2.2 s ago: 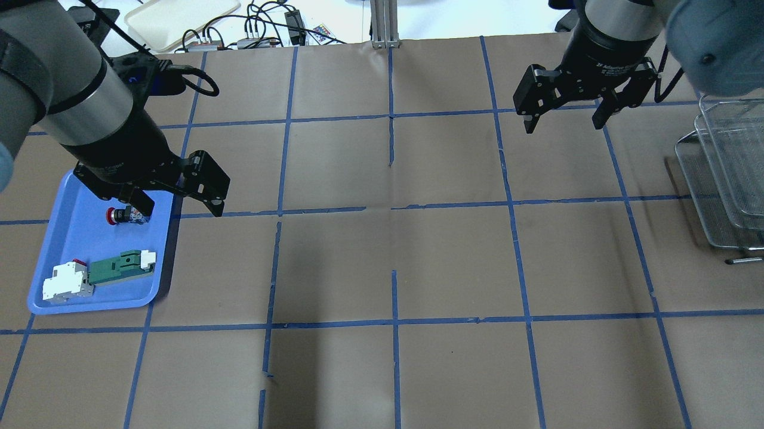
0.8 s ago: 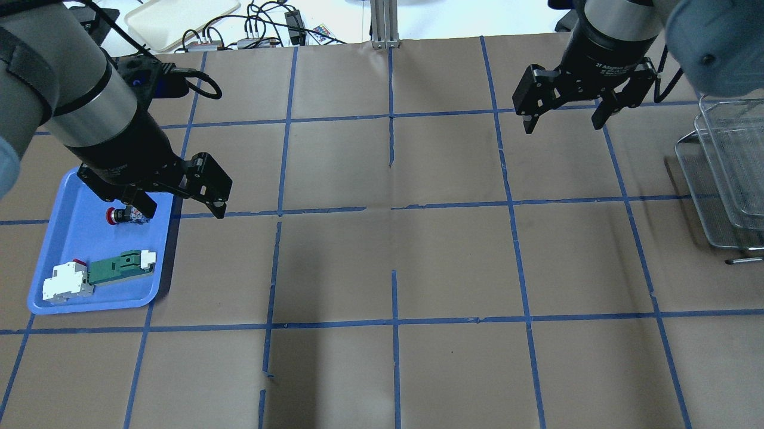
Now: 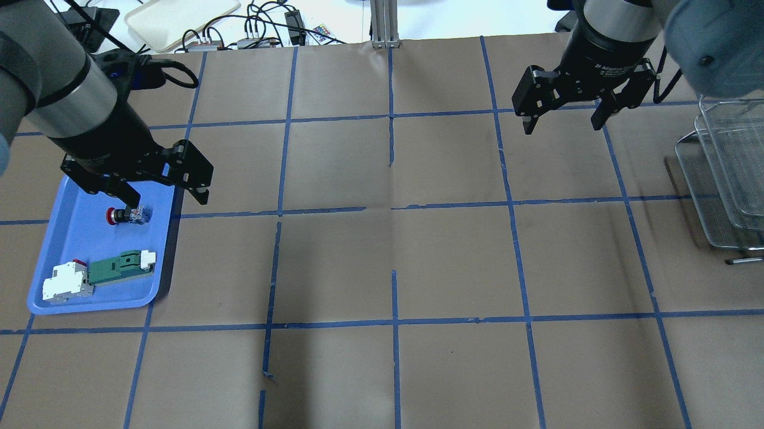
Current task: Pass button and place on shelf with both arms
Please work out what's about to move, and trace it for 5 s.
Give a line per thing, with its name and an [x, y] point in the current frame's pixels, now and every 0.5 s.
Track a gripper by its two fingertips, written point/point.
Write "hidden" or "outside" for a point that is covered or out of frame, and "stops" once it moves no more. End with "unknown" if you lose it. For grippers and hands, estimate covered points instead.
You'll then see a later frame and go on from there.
robot's left gripper: [143, 205]/[205, 202] [64, 192]/[123, 167] [3, 194]/[48, 153] [36, 205]/[56, 159] [67, 215]/[77, 173] [87, 213]/[92, 174] [101, 222]/[107, 185] [108, 228]/[115, 192] [115, 237]/[123, 201] stops

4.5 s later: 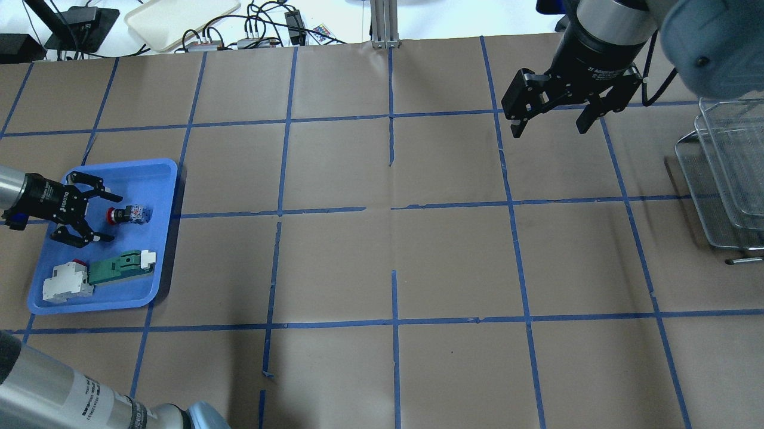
red push button switch: [127, 214] [127, 214] [127, 214] [127, 214] [127, 214] [127, 216] [125, 217] [119, 212] [140, 185] [210, 164] [290, 154]
robot's left gripper: [118, 240]/[126, 204] [117, 239]/[126, 204] [113, 241]/[120, 207] [112, 242]/[119, 209] [113, 242]/[120, 209] [114, 241]/[121, 210] [119, 234]/[122, 219] [113, 228]/[118, 212] [132, 197]/[139, 180] [192, 174]/[201, 156] [280, 170]/[289, 151]
robot's right gripper: [517, 133]/[578, 129] [527, 135]/[588, 129] [535, 135]/[598, 128] [534, 135]/[596, 128] [533, 136]/[595, 129] [517, 164]/[577, 155] [499, 182]/[559, 174] [497, 212]/[556, 204] [501, 222]/[563, 213] [513, 214]/[576, 203] [501, 187]/[555, 163]

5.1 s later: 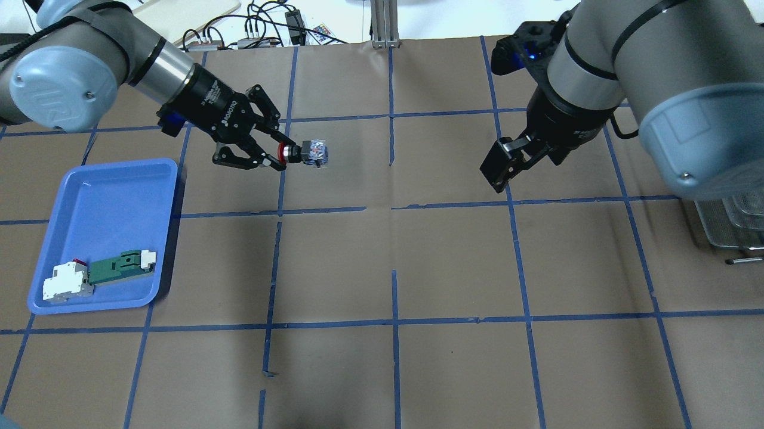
red push button switch: [303, 153] [346, 151] [375, 156] [399, 158] [407, 152] [409, 150] [411, 148] [410, 148] [409, 148] [407, 143] [409, 139]
robot's left gripper: [294, 170]/[302, 151] [343, 172]/[351, 151] [359, 177]/[368, 156] [379, 177]/[387, 156] [386, 173]/[392, 151] [389, 169]/[395, 148] [389, 169]/[395, 147] [389, 169]/[395, 146] [388, 168]/[395, 146] [387, 165]/[393, 141] [377, 172]/[390, 123]
robot's right gripper: [493, 187]/[544, 160] [482, 193]/[505, 145] [473, 203]/[472, 146] [454, 199]/[448, 142] [447, 194]/[443, 139] [436, 181]/[437, 129] [427, 174]/[428, 124] [414, 182]/[414, 133] [412, 163]/[411, 139] [410, 159]/[409, 134] [411, 157]/[409, 132]

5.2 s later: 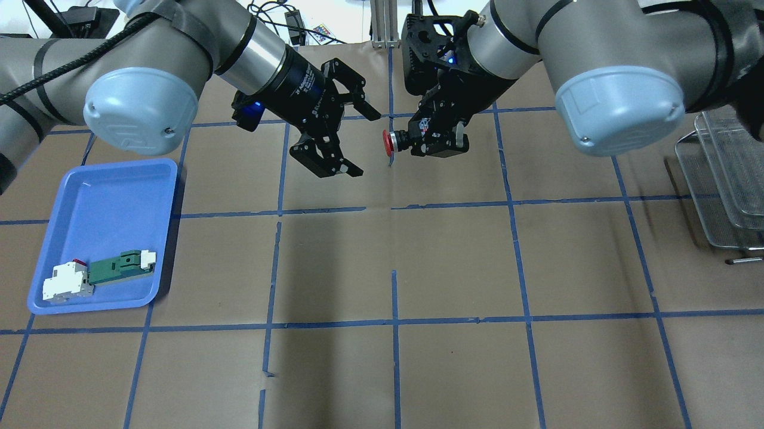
red push button switch: [411, 137] [503, 119] [596, 100] [679, 110] [752, 146] [763, 155] stops
robot's left gripper: [361, 174]/[377, 122] [259, 162]/[290, 117] [172, 163]/[226, 137] [138, 174]/[201, 161] [132, 178]/[195, 174] stops
robot's right gripper: [417, 153]/[414, 129] [462, 131]/[461, 107] [566, 107]/[565, 84] [724, 118]/[721, 94] outside outside outside [742, 135]/[745, 85] [612, 133]/[637, 84] [517, 143]/[568, 109] [527, 135]/[589, 128]

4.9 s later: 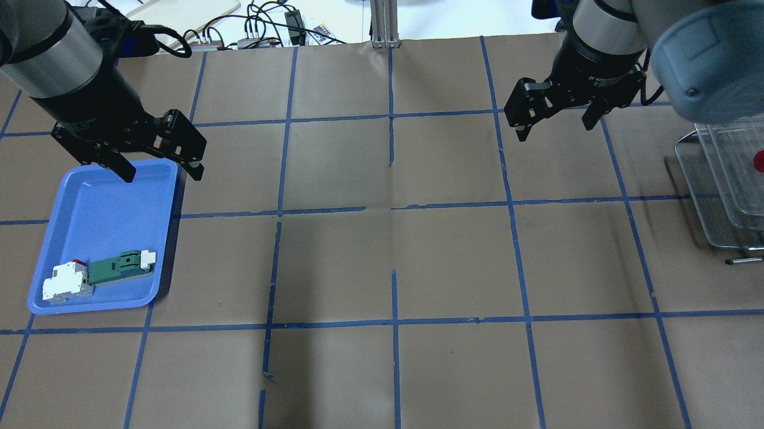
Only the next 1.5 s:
robot's left gripper: [135, 178]/[197, 176] [127, 181]/[190, 179] [127, 189]/[191, 188] [129, 195]/[193, 194]

